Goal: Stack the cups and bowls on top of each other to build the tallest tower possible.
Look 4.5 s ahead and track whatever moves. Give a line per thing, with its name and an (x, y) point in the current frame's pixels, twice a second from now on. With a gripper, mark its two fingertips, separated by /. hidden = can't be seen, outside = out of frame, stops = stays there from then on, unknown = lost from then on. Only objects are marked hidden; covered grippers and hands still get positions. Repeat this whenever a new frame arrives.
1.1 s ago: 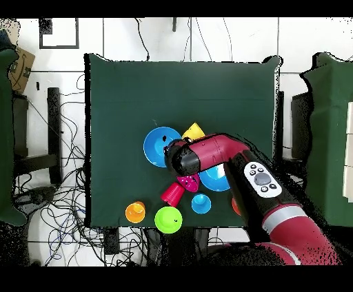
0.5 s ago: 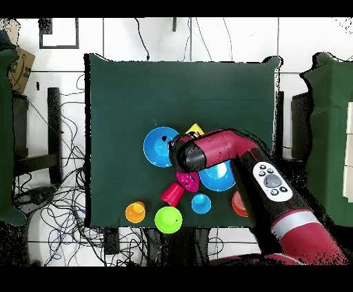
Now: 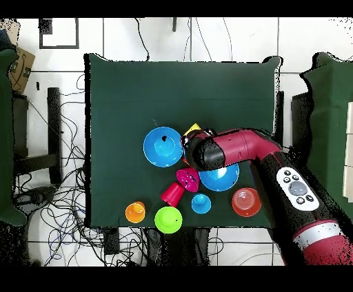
gripper: (191, 134)/(201, 130) (186, 132)/(196, 128) (178, 136)/(188, 132) (180, 137)/(189, 132) (182, 135)/(191, 129) (185, 132)/(194, 127) (187, 129)/(196, 123) (188, 130)/(196, 124) (190, 132)/(199, 126) (192, 133)/(200, 127)

